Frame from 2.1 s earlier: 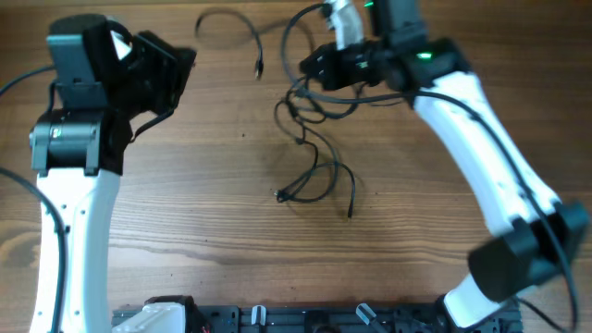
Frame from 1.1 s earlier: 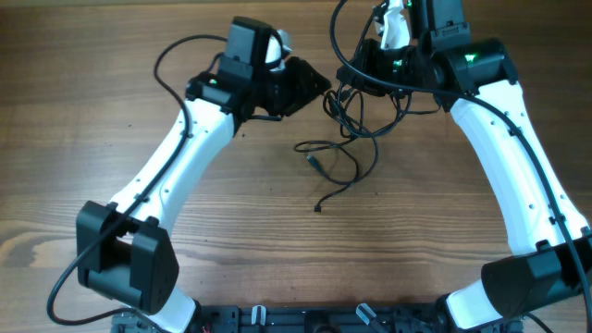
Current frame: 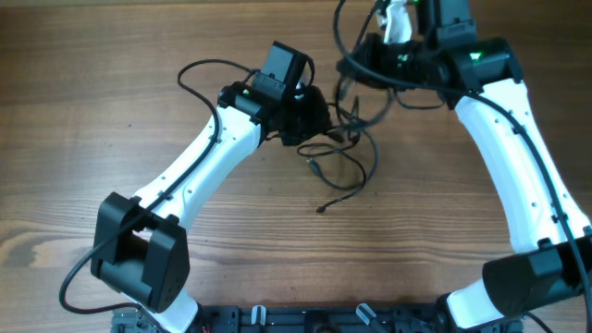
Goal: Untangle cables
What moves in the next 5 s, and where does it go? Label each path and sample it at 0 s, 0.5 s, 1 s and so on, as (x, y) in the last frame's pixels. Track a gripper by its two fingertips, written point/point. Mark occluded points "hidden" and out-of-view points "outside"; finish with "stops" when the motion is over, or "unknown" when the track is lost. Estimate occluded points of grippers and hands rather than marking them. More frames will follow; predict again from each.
thin black cable: (359, 105) (388, 88) (424, 100) (453, 115) (471, 115) (542, 99) (542, 90) (544, 71) (545, 66) (530, 61) (494, 55)
black cable with small plugs: (344, 154) (319, 142) (284, 143) (267, 153) (261, 161) stops
black cable with large plugs: (342, 146) (315, 128) (288, 132) (272, 142) (272, 145) (282, 143) stops
robot's left gripper: (330, 124)/(330, 124) (275, 137)/(275, 137) (208, 131)/(209, 131) (194, 130)/(194, 130) (226, 124)/(226, 124) (255, 124)/(255, 124) (255, 124)/(255, 124) (255, 124)/(255, 124) (256, 120)/(256, 120) stops
robot's right gripper: (341, 63)/(341, 63) (462, 32)/(462, 32) (511, 74)/(512, 75) (545, 88)/(545, 89) (490, 22)/(491, 22) (586, 47)/(587, 48) (521, 69)/(551, 96) (554, 72)/(571, 114) (554, 41)/(554, 42) (477, 43)/(477, 43) (537, 14)/(537, 14)

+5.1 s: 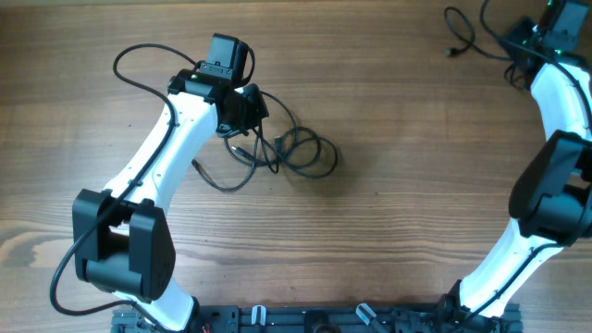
black cable with small plugs: (264, 157) (261, 157) (258, 158) (257, 158) (281, 118) (314, 85) (333, 103) (327, 98) (342, 95) (389, 101) (448, 111)
black cable with large plugs: (282, 142) (278, 144) (273, 151) (271, 155) (293, 143) (316, 136) (322, 146) (312, 143) (276, 138) (253, 138) (233, 140)
robot's left gripper: (256, 119)/(256, 119) (255, 120)/(258, 118) (203, 115)/(233, 102) (161, 141)/(180, 122) (145, 142)/(161, 122) (162, 136)/(179, 119) (280, 132)/(302, 141) (312, 140)/(312, 140) (230, 116)/(230, 116) (157, 128)/(158, 128) (112, 166)/(112, 166)
robot's right gripper: (515, 27)/(531, 42) (481, 5)/(514, 29) (371, 51)/(408, 56) (279, 112)/(314, 100) (244, 147)/(245, 147) (312, 28)/(313, 28) (323, 38)/(323, 38) (325, 45)/(325, 45) (421, 52)/(421, 52) (518, 71)/(518, 71) (530, 76)/(530, 76)

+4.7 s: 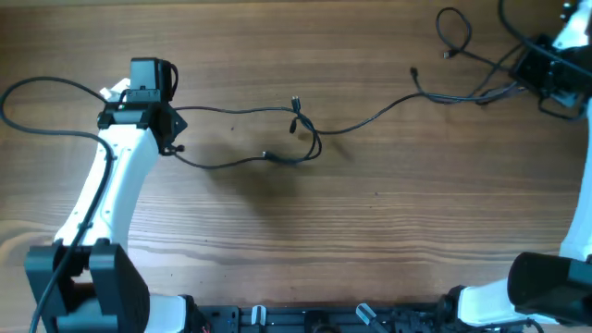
thin black cable: (487, 58) (487, 58) (487, 58) (490, 65) (490, 65) (490, 65) (490, 65) (490, 65) (490, 65) (495, 74) (500, 83)
black cable with small plugs: (412, 104) (472, 116) (551, 131) (556, 132) (556, 132) (556, 132) (556, 132) (556, 132) (556, 132) (553, 142) (550, 153)
black cable with large plugs: (250, 139) (222, 141) (301, 151) (307, 155) (298, 154) (299, 154) (292, 154) (291, 154) (384, 119) (493, 108) (511, 132)
robot's left gripper: (154, 135)/(154, 135) (143, 148)/(143, 148) (257, 136)/(257, 136) (253, 131)/(285, 124) (186, 122)/(218, 96) (188, 123)/(221, 97) stops
robot's right gripper: (518, 70)/(518, 70) (512, 70)/(512, 71) outside (502, 54)/(541, 80) (332, 125)/(365, 122) (316, 134)/(334, 130) (310, 145)/(328, 141) (317, 133)/(334, 130) (333, 133)/(333, 133) (574, 100)/(581, 107) (452, 95)/(500, 104)

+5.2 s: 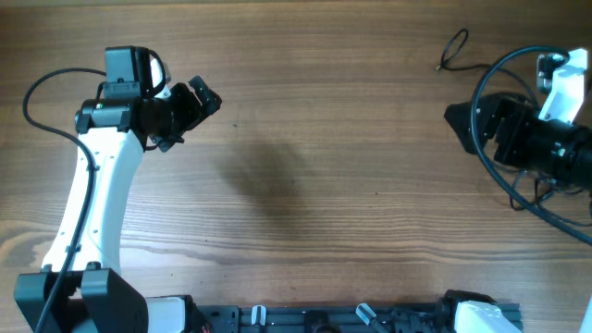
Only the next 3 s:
robot's left gripper: (186, 127)/(220, 100) (186, 127)/(220, 101) (186, 127)/(220, 101) (186, 127)/(220, 101) (177, 139)/(216, 125) (165, 177)/(207, 171) (166, 179)/(207, 174)
robot's right gripper: (448, 110)/(494, 122) (416, 144)/(465, 128) (394, 188)/(441, 165) stops

